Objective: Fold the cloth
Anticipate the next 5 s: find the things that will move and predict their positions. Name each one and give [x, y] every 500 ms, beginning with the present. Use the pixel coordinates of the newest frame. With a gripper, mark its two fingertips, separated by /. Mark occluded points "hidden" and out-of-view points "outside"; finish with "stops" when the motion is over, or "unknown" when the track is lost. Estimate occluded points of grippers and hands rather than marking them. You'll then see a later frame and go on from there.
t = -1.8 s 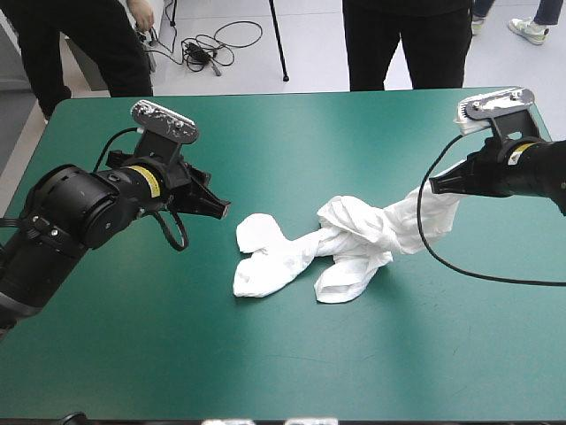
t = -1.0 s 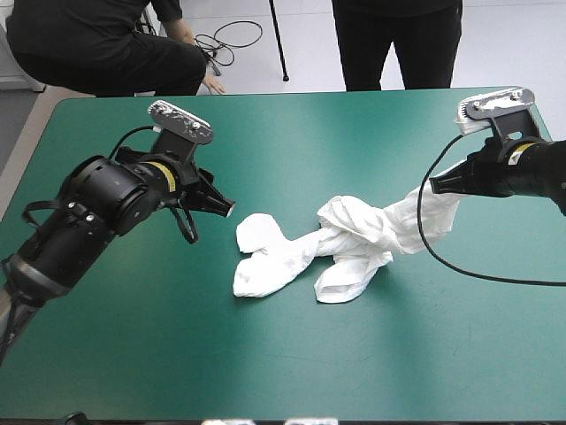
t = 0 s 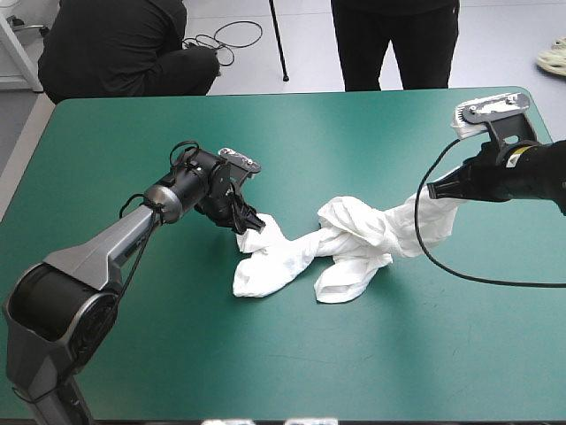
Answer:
white cloth: [343, 240] [322, 211] [302, 182] [281, 153] [296, 164] [296, 263] [329, 264] [328, 261] stops
left gripper: [253, 215]/[241, 232] [225, 163]/[217, 177] [196, 112]/[192, 122] [168, 60]/[167, 67] [100, 83]/[101, 92] [129, 158]/[130, 167] [194, 204]/[192, 209] [203, 197]/[196, 210] [213, 191]/[199, 210] [226, 201]/[209, 223] [248, 239]/[227, 256]
right gripper: [461, 173]/[461, 180] [462, 151]/[462, 158] [463, 129]/[463, 136] [464, 107]/[464, 114] [507, 64]/[506, 74] [494, 181]/[493, 191] [442, 173]/[442, 180] [429, 158]/[432, 172] [416, 142]/[421, 164] [410, 146]/[418, 174] [417, 185]/[428, 214]

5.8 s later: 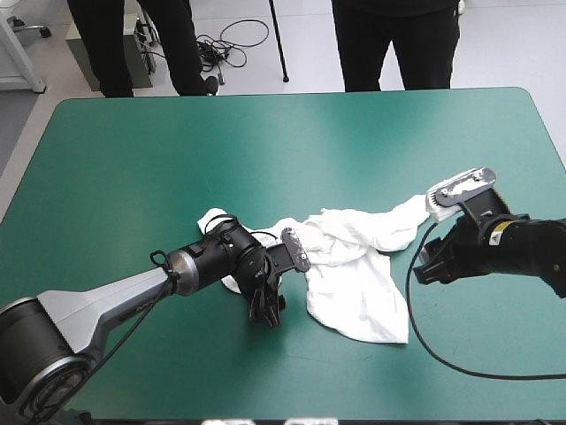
white cloth: [327, 257] [327, 257] [327, 257] [327, 253] [325, 243] [321, 204] [326, 135] [319, 183] [323, 228] [321, 236] [318, 226]
left gripper: [282, 301]/[256, 310] [278, 299]/[259, 306] [273, 297]/[262, 302] [263, 278]/[257, 282] [243, 229]/[239, 234] [186, 127]/[184, 132] [66, 31]/[65, 38] [38, 59]/[37, 67] [147, 149]/[145, 155] [174, 188]/[171, 193] [182, 179]/[176, 184]
right gripper: [428, 248]/[443, 279] [416, 270]/[428, 292] [404, 292]/[413, 306] [402, 293]/[408, 300] [417, 257]/[422, 262] [468, 143]/[469, 150] [564, 53]/[564, 64] outside [483, 161]/[484, 170] [432, 174]/[434, 181] [403, 165]/[406, 173]

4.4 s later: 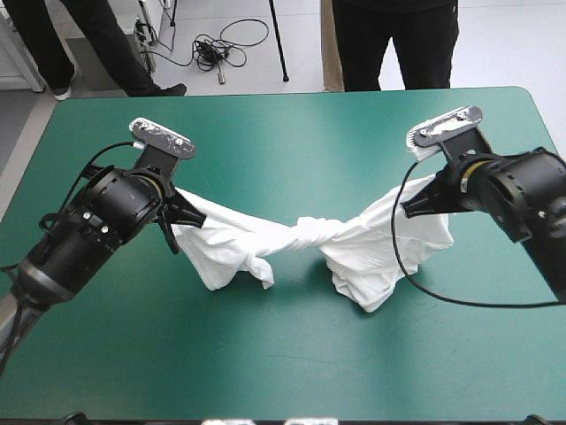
white cloth: [321, 238] [318, 226] [318, 227] [318, 228] [318, 228] [318, 228] [318, 228] [318, 228] [318, 228] [318, 225] [321, 202]
left gripper: [172, 189]/[170, 195] [179, 179]/[175, 184] [194, 178]/[182, 190] [212, 185]/[192, 205] [249, 240]/[226, 260] [257, 255]/[240, 269] [247, 253]/[240, 261] [245, 253]/[239, 259] [242, 253]/[238, 258] [234, 243]/[230, 247] [193, 167]/[191, 172]
right gripper: [438, 176]/[440, 182] [401, 165]/[404, 171] [419, 164]/[426, 184] [437, 167]/[448, 199] [446, 198]/[459, 231] [444, 209]/[458, 242] [422, 230]/[436, 261] [409, 241]/[424, 265] [399, 252]/[412, 268] [410, 242]/[414, 247] [459, 142]/[460, 149]

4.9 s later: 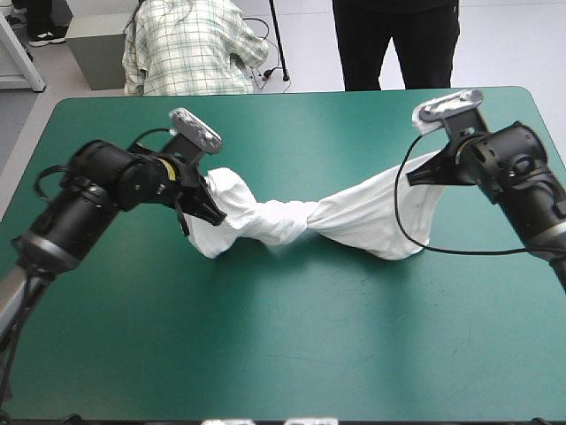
white cloth: [323, 212] [310, 139] [322, 218] [331, 238] [334, 251] stops
left gripper: [205, 180]/[203, 185] [118, 89]/[117, 96] [98, 113]/[97, 121] [162, 157]/[160, 163] [211, 189]/[207, 194] [211, 197]/[202, 207] [209, 223]/[191, 240] [232, 280]/[209, 294] [252, 316]/[226, 325] [246, 312]/[235, 316] [242, 310]/[236, 313]
right gripper: [444, 156]/[446, 162] [549, 63]/[549, 71] [564, 109]/[564, 120] [491, 145]/[492, 153] [428, 170]/[430, 177] [426, 173]/[432, 189] [453, 170]/[463, 203] [464, 180]/[474, 216] [462, 207]/[473, 242] [436, 235]/[449, 264] [428, 233]/[436, 258]

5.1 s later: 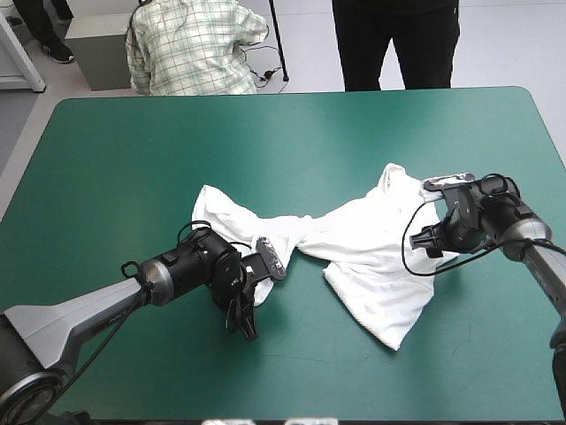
white cloth: [333, 250] [333, 250] [333, 233] [334, 217] [334, 167] [330, 248] [316, 244] stops
left gripper: [242, 310]/[236, 313] [242, 310]/[236, 313] [215, 231]/[210, 236] [186, 150]/[184, 156] [83, 65]/[87, 79] [186, 161]/[183, 167] [200, 177]/[195, 181] [195, 162]/[180, 181] [221, 228]/[201, 244] [254, 309]/[230, 318] [275, 351]/[250, 357]
right gripper: [427, 232]/[435, 256] [434, 247]/[445, 258] [443, 205]/[450, 214] [452, 163]/[455, 169] [546, 109]/[547, 119] [470, 177]/[471, 184] [422, 168]/[425, 175] [433, 148]/[441, 175] [446, 169]/[455, 200] [459, 197]/[469, 230] [459, 221]/[469, 254]

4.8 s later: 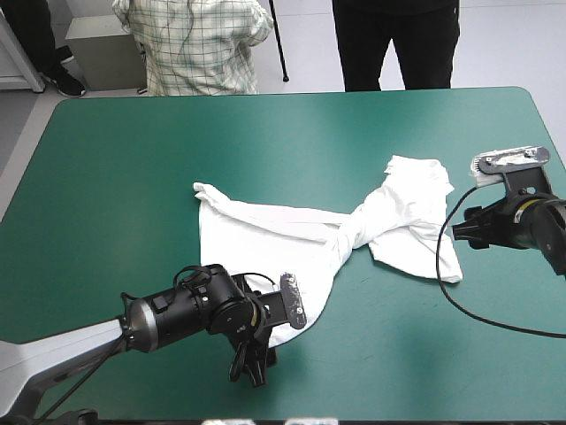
white cloth: [317, 244] [317, 244] [317, 244] [317, 244] [325, 231] [314, 180] [303, 201] [301, 256] [310, 270] [320, 258] [319, 259]
left gripper: [272, 356]/[246, 361] [279, 345]/[256, 351] [276, 342]/[260, 347] [272, 340]/[263, 345] [247, 268]/[243, 273] [167, 116]/[164, 123] outside outside [134, 120]/[132, 126] [213, 149]/[209, 153] [218, 144]/[205, 152]
right gripper: [467, 213]/[477, 247] [448, 232]/[458, 263] [443, 251]/[452, 271] [442, 269]/[448, 278] [447, 242]/[452, 248] [493, 127]/[495, 134] outside outside [506, 133]/[508, 141] [441, 140]/[444, 146] [431, 136]/[436, 151]

